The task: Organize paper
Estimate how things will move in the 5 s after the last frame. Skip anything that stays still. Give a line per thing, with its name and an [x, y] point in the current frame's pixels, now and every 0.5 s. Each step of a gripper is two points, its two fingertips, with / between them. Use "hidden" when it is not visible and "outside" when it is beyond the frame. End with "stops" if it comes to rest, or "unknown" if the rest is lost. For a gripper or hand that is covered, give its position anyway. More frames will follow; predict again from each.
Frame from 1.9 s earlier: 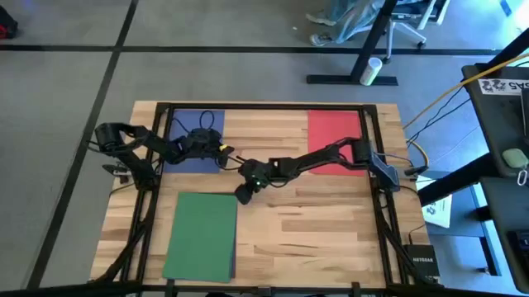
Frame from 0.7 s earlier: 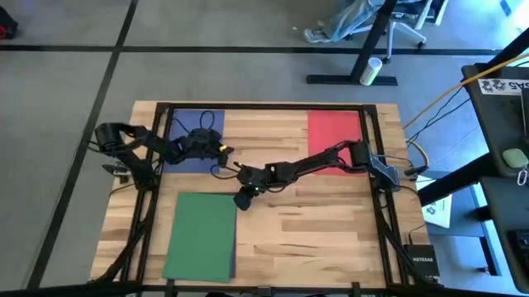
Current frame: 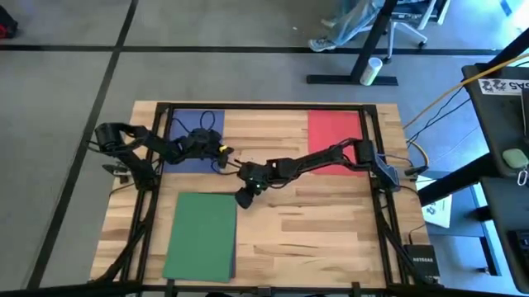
green paper sheet: [201, 236] [201, 236] [200, 236] [200, 236] [200, 236] [200, 236] [200, 236] [200, 235] [211, 222] [233, 203] [257, 181]
right gripper: [238, 197]/[235, 191] [236, 196]/[233, 192] [234, 196]/[233, 193] [238, 194]/[236, 189] [240, 193]/[237, 188] [238, 195]/[236, 190] [236, 196]/[234, 193] [236, 195]/[234, 193] [244, 183]/[243, 182] [261, 168]/[259, 166] [276, 148]/[274, 146]

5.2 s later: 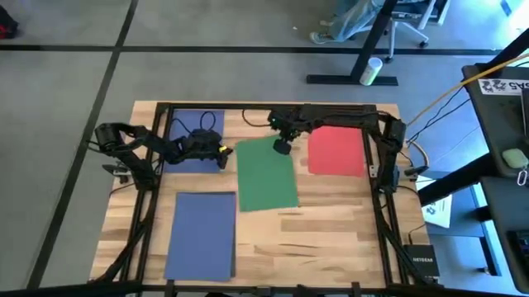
green paper sheet: [267, 172] [275, 163] [275, 163] [275, 163] [275, 163] [273, 152] [273, 150] [274, 149] [273, 148] [273, 145] [272, 143]
left gripper: [233, 152]/[232, 149] [236, 154]/[235, 152] [246, 169]/[246, 167] [246, 175]/[246, 172] [245, 179]/[245, 177] [245, 179]/[245, 177] [245, 179]/[245, 177] [245, 177]/[245, 175] [245, 175]/[245, 173] stops
right gripper: [282, 139]/[280, 138] [287, 129]/[284, 127] [289, 132]/[283, 129] [285, 161]/[278, 159] [277, 167]/[274, 167] [274, 157]/[270, 156] [274, 155]/[271, 155] [268, 153]/[265, 151] [265, 152]/[263, 149] stops

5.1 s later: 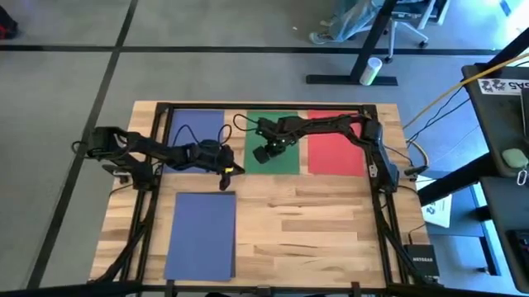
left gripper: [245, 172]/[245, 170] [244, 173]/[244, 171] [243, 173]/[243, 170] [242, 162]/[242, 160] [240, 153]/[239, 150] stops
right gripper: [263, 149]/[260, 147] [262, 156]/[259, 153] [260, 167]/[256, 163] [254, 190]/[248, 186] [250, 204]/[244, 200] [246, 203]/[240, 199] [240, 198]/[236, 191] [237, 198]/[234, 192] [235, 196]/[232, 192] stops

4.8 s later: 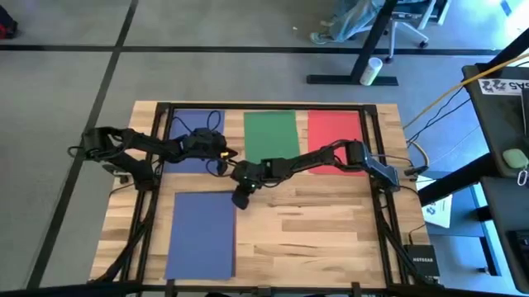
blue paper sheet: [201, 235] [205, 233] [215, 224] [215, 224] [215, 224] [215, 224] [222, 219] [225, 203] [215, 190] [200, 167] [198, 156]
left gripper: [239, 154]/[238, 152] [239, 155]/[238, 153] [225, 172]/[226, 169] [224, 177]/[226, 173] [222, 182]/[225, 176] [222, 184]/[225, 178] [225, 179]/[226, 177] [226, 163]/[227, 161] [211, 150]/[212, 148] [197, 131]/[198, 129] [211, 125]/[212, 122]
right gripper: [234, 195]/[232, 193] [236, 192]/[235, 191] [244, 185]/[242, 183] [243, 184]/[241, 183] [241, 184]/[240, 183] [241, 184]/[239, 182] [244, 184]/[236, 181] [248, 181]/[240, 178] [251, 180]/[243, 177] stops

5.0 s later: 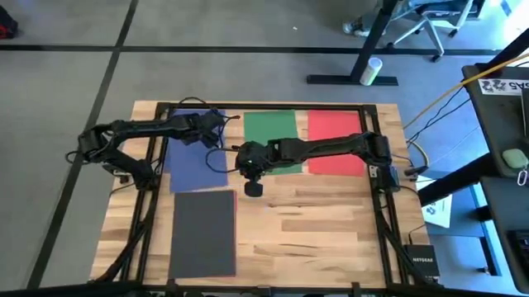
blue paper sheet: [198, 156] [197, 156] [197, 156] [197, 156] [197, 156] [197, 156] [197, 156] [196, 154] [195, 150] [194, 146] [194, 142]
left gripper: [211, 125]/[212, 122] [210, 125]/[212, 119] [217, 149]/[222, 141] [206, 191]/[217, 191] [209, 197]/[217, 195] [210, 195]/[216, 193] [210, 193]/[214, 191] [208, 191]/[212, 189] [205, 186]/[209, 184] [203, 181]/[207, 179] [203, 176]/[207, 174]
right gripper: [254, 180]/[246, 178] [254, 180]/[246, 178] [256, 181]/[248, 179] [261, 188]/[253, 186] [266, 182]/[258, 180] [277, 175]/[269, 172] stops

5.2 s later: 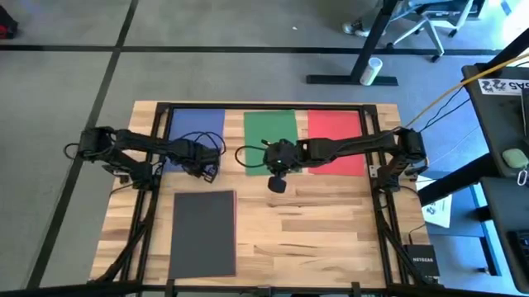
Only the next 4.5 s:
black paper sheet: [203, 234] [203, 234] [203, 234] [203, 234] [203, 234] [203, 234] [205, 234] [207, 234] [226, 233] [241, 233]
left gripper: [203, 174]/[207, 172] [204, 176]/[208, 174] [214, 191]/[222, 190] [217, 196]/[226, 193] [221, 195]/[227, 193] [223, 195]/[227, 192] [226, 195]/[229, 193] [231, 196]/[233, 193] [239, 191]/[242, 188] [246, 187]/[249, 185]
right gripper: [279, 175]/[272, 172] [279, 175]/[272, 172] [280, 181]/[273, 177] [280, 181]/[273, 178] [280, 181]/[273, 178] [280, 181]/[273, 178] [281, 182]/[274, 179] [283, 182]/[276, 179] [291, 191]/[284, 186] [297, 197]/[290, 191]

